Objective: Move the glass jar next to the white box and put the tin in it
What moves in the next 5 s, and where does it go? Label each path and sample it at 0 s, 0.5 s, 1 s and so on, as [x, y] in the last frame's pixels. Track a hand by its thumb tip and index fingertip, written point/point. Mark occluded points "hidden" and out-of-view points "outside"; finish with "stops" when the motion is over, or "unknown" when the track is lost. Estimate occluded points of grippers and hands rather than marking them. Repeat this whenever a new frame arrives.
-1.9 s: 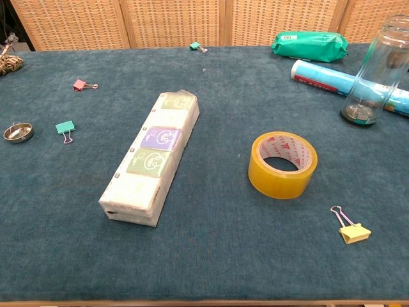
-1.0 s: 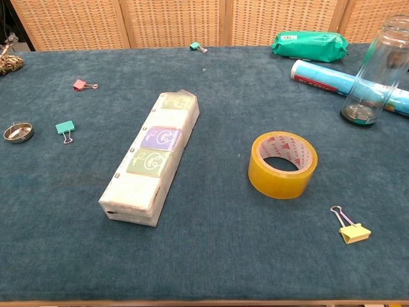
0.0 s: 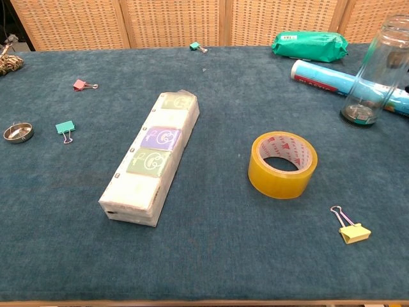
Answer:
clear glass jar: [377, 72] [377, 72] [377, 72] [377, 68] [365, 58] [298, 54] [238, 60] [201, 73] [190, 76] [194, 83] [195, 87]
long white box of tissue packs: [151, 158] [151, 158] [151, 158] [151, 158] [151, 158] [151, 158] [151, 158] [146, 158] [141, 158] stops
right robot hand: [406, 89]/[408, 56] [383, 81]/[396, 54] [378, 79]/[387, 51] [375, 74]/[383, 47] [365, 63]/[372, 35] [294, 61]/[298, 32] [233, 67]/[236, 36] [194, 80]/[198, 49] [183, 84]/[187, 52] [189, 87]/[194, 47] [196, 89]/[202, 42]

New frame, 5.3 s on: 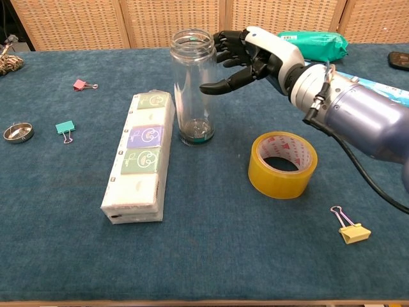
small round metal tin: [19, 133] [19, 133] [19, 133] [19, 133] [19, 133] [19, 133] [19, 133] [19, 133] [20, 131] [23, 104] hidden
left robot hand: outside outside outside outside [0, 119]/[4, 104] [4, 122]/[15, 107] [8, 127]/[26, 113] [11, 131]/[26, 123] [14, 126]/[21, 124] [17, 97]/[21, 96] outside
right robot hand: [201, 88]/[206, 40] [236, 91]/[236, 29] [390, 77]/[403, 1] outside outside outside outside outside outside outside outside

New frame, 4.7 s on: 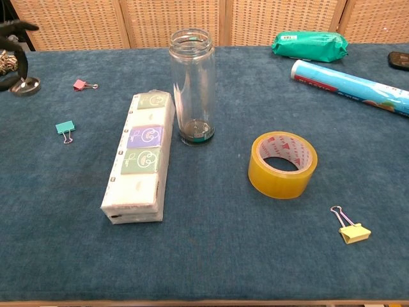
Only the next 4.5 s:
small round metal tin: [25, 86] hidden hidden [180, 20] [190, 26] [191, 33] [191, 38] [191, 42] stops
left robot hand: [19, 79]/[23, 77] outside outside [176, 5]/[182, 5] [188, 11]/[192, 13] [189, 18]/[194, 19] [190, 25]/[195, 27] [189, 26]/[198, 26] [136, 10]/[148, 9] outside

